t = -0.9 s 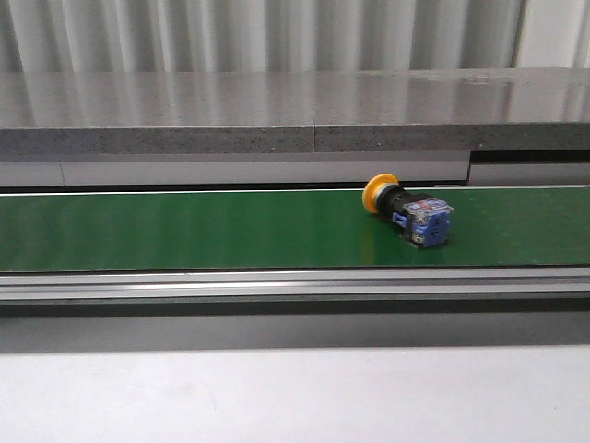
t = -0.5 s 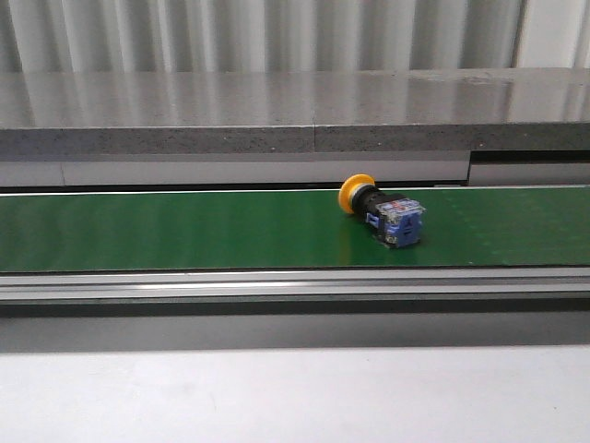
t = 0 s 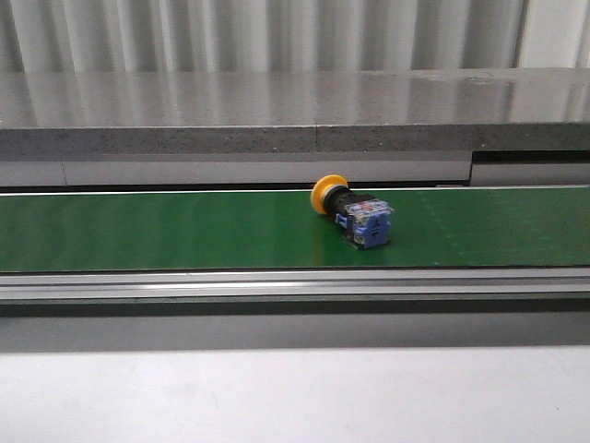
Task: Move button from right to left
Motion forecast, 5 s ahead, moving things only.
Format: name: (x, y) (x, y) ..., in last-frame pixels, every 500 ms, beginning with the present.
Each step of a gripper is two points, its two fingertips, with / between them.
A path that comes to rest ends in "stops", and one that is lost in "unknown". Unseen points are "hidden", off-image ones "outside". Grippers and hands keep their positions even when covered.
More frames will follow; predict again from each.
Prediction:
push button with yellow cap and blue base: (351, 211) (317, 212) (285, 212) (249, 213) (225, 213) (218, 186) hidden hidden hidden hidden hidden
robot's left gripper: outside outside (140, 129)/(214, 112) (233, 211)/(301, 191) (221, 254)/(279, 243) (201, 186)/(240, 183) (26, 82)/(66, 85) outside outside outside outside

